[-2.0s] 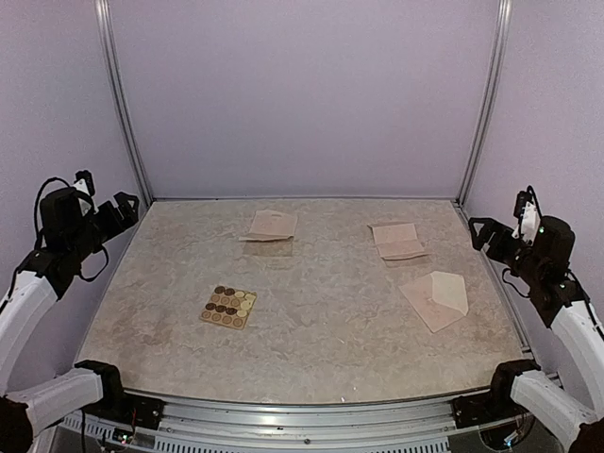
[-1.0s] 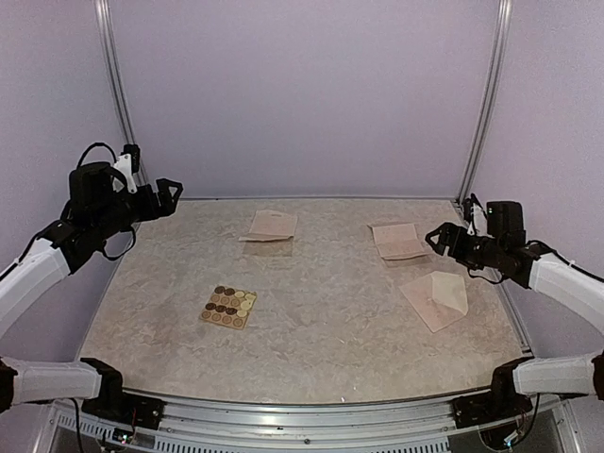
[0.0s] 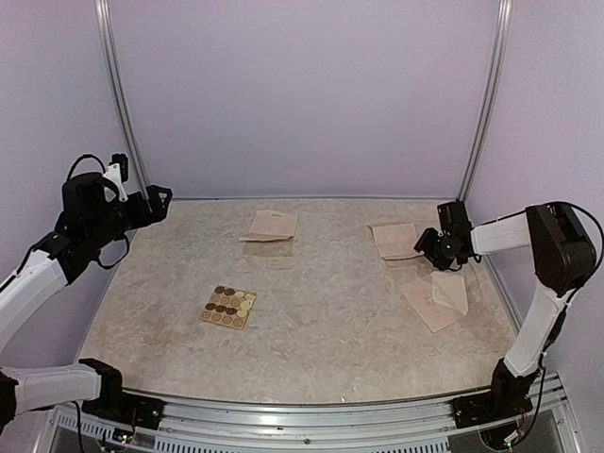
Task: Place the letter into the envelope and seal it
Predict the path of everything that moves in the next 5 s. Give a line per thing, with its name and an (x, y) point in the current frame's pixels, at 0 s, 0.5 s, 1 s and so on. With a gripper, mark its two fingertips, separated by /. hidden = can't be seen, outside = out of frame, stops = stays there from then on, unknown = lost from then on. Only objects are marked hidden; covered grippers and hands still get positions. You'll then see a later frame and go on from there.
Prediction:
folded pink and cream letter: (397, 241) (397, 241) (405, 233) (396, 242) (321, 309) (303, 314) (311, 313) (323, 306) (322, 304) (318, 297) (307, 283)
robot's left gripper: (139, 201)/(170, 192) (136, 201)/(167, 191) (136, 201)/(167, 192) (180, 232)/(209, 225) (205, 263)/(232, 251) (274, 278)/(289, 295) (292, 282)/(300, 308) (302, 287)/(310, 318) (310, 295)/(313, 307) (310, 292)/(310, 292) (299, 278)/(299, 279)
robot's right gripper: (417, 246)/(431, 258) (418, 248)/(426, 256) (426, 238)/(426, 239) (403, 222)/(404, 222) (343, 284)/(343, 284) (334, 265)/(334, 265) (333, 263)/(333, 262) (331, 260)/(331, 260) (331, 263)/(331, 262) (343, 265)/(338, 250) (339, 286)/(336, 270)

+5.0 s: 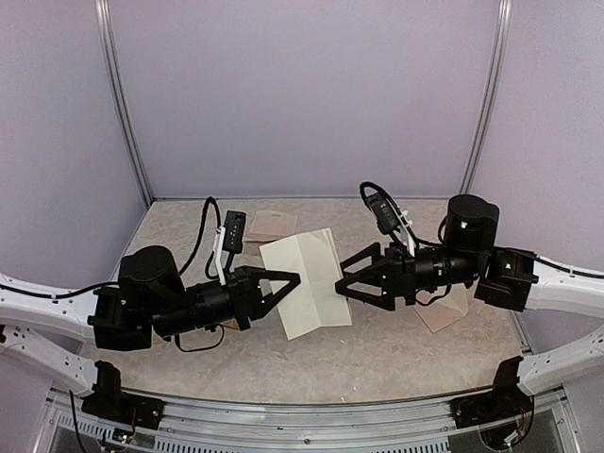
folded pink and cream letter: (307, 282) (311, 281) (314, 280) (320, 286) (317, 292) (319, 304) (324, 312) (330, 325) (329, 328) (320, 324) (313, 295)
robot's left gripper: (298, 278)/(299, 278) (297, 275)/(297, 275) (277, 270)/(282, 277) (234, 223)/(240, 220) (291, 250)/(303, 250) (315, 274)/(326, 279) (316, 279)/(327, 287) (318, 296)/(325, 306) (320, 311)/(321, 313) (308, 309)/(308, 310) (299, 282)/(299, 282)
robot's right gripper: (337, 287)/(335, 272) (326, 288)/(327, 285) (334, 289)/(334, 289) (345, 294)/(345, 294) (339, 298)/(338, 297) (336, 294)/(336, 294) (339, 299)/(339, 298) (341, 302)/(341, 302) (339, 304)/(339, 304) (355, 297)/(355, 270) (346, 299)/(346, 273)

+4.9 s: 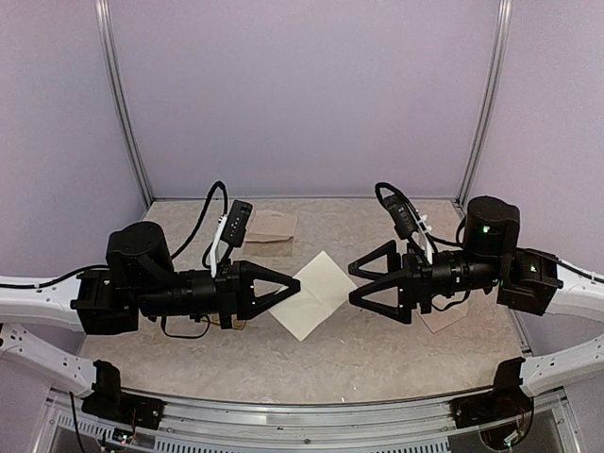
folded pink and cream letter: (312, 295) (313, 291) (306, 313) (304, 315) (260, 265) (204, 211) (199, 209) (199, 209) (199, 210) (199, 214) (225, 233)
pink envelope with cream flap: (435, 300) (435, 300) (435, 300) (435, 300) (435, 300) (435, 300) (435, 300) (428, 302) (406, 294) (357, 306) (333, 322)
robot's left gripper: (299, 285)/(299, 285) (300, 280)/(302, 283) (304, 292)/(307, 297) (304, 320)/(305, 320) (286, 272)/(286, 272) (204, 213)/(204, 213) (198, 211)/(198, 211) (199, 212)/(199, 212) (199, 212)/(200, 212) (200, 217)/(200, 217) (227, 237)/(228, 237)
robot's right gripper: (351, 297)/(350, 269) (341, 286)/(341, 286) (333, 306)/(333, 305) (329, 307)/(329, 307) (357, 262)/(377, 252) (440, 269)/(468, 276) (448, 284)/(472, 290) (444, 293)/(456, 296) (428, 291)/(428, 291) (373, 299)/(374, 299) (353, 295)/(377, 306)

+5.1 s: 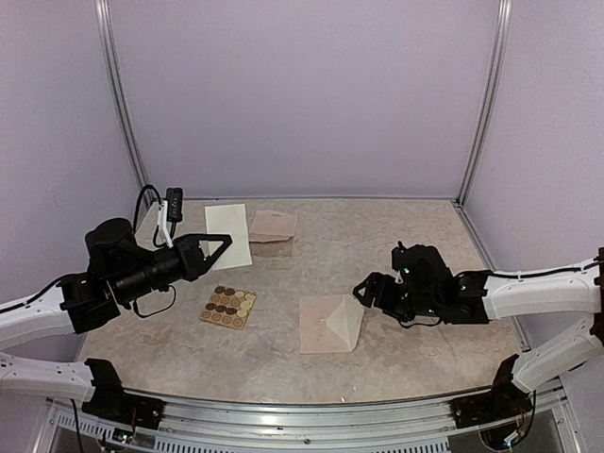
folded pink and cream letter: (228, 236) (266, 257) (283, 275) (290, 274) (314, 292) (340, 311) (356, 326) (355, 331) (350, 331) (347, 329) (353, 325)
pink envelope with cream flap: (330, 324) (330, 324) (330, 324) (330, 324) (330, 324) (330, 324) (330, 324) (330, 326) (332, 326) (335, 325) (343, 324)
robot's left gripper: (229, 238)/(229, 238) (264, 258)/(265, 258) (285, 279)/(285, 279) (291, 277)/(294, 279) (285, 287)/(301, 284) (286, 318)/(302, 315) (289, 330)/(303, 327) (299, 329)/(308, 328) (300, 329)/(309, 328) (304, 329)/(312, 327) (305, 331)/(307, 331)
robot's right gripper: (354, 291)/(378, 302) (334, 275)/(342, 273) (301, 283)/(298, 276) (302, 271)/(302, 271) (353, 289)/(353, 289) (366, 316)/(366, 316) (371, 324)/(371, 324) (368, 329)/(368, 329) (362, 329)/(363, 329) (356, 327)/(357, 327) (364, 322)/(364, 322)

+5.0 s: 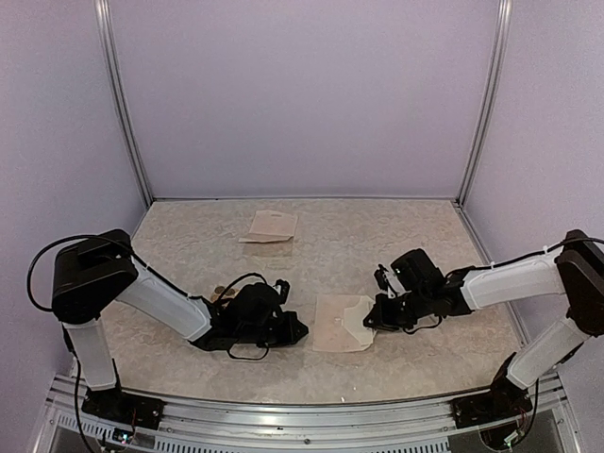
folded pink and cream letter: (353, 325) (355, 333) (355, 334) (359, 332) (357, 333) (358, 332) (361, 330) (361, 329) (362, 326) (367, 326) (370, 328)
pink envelope with cream flap: (343, 324) (343, 333) (343, 335) (343, 335) (345, 336) (346, 336) (348, 336) (349, 336) (350, 335) stops
robot's left gripper: (305, 331)/(307, 331) (318, 324)/(322, 324) (323, 334)/(326, 334) (322, 335)/(325, 335) (324, 336)/(327, 336) (321, 333)/(324, 333) (324, 327)/(327, 327) (324, 328)/(327, 328) (318, 322)/(324, 323) (305, 318)/(316, 318) (311, 323)/(321, 323)
robot's right gripper: (365, 322)/(365, 322) (363, 331)/(363, 332) (365, 332)/(365, 332) (374, 332)/(374, 332) (367, 331)/(368, 331) (370, 328)/(370, 328) (374, 327)/(375, 327) (370, 326)/(370, 327) (370, 318)/(370, 318) (376, 322)/(377, 322) (381, 323)/(381, 323)

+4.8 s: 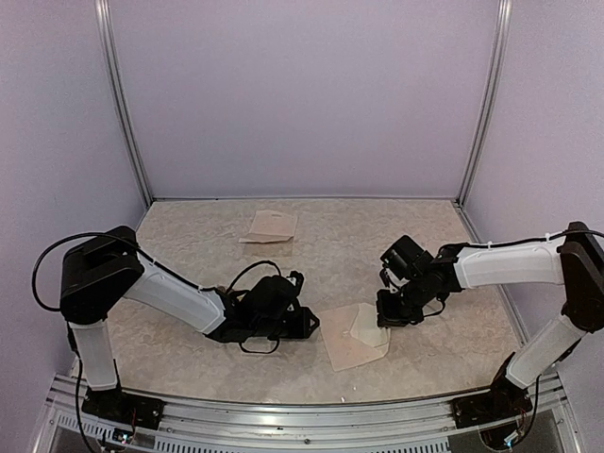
folded pink and cream letter: (370, 327) (370, 329) (371, 331) (371, 333) (372, 335) (371, 336) (371, 337) (367, 338) stops
robot's left gripper: (308, 323)/(318, 323) (317, 323)/(324, 323) (319, 324)/(326, 324) (321, 326)/(328, 325) (310, 313)/(323, 312) (312, 327)/(334, 324) (319, 331)/(332, 328) (321, 330)/(333, 327) (310, 328)/(324, 326) (311, 330)/(322, 329) (315, 330)/(323, 329)
robot's right gripper: (380, 323)/(380, 323) (378, 326)/(379, 326) (372, 327)/(372, 327) (362, 330)/(363, 330) (361, 318)/(384, 319) (353, 325)/(379, 322) (348, 328)/(371, 324) (337, 331)/(359, 326) (339, 330)/(364, 325) (346, 331)/(368, 328) (349, 332)/(364, 330)

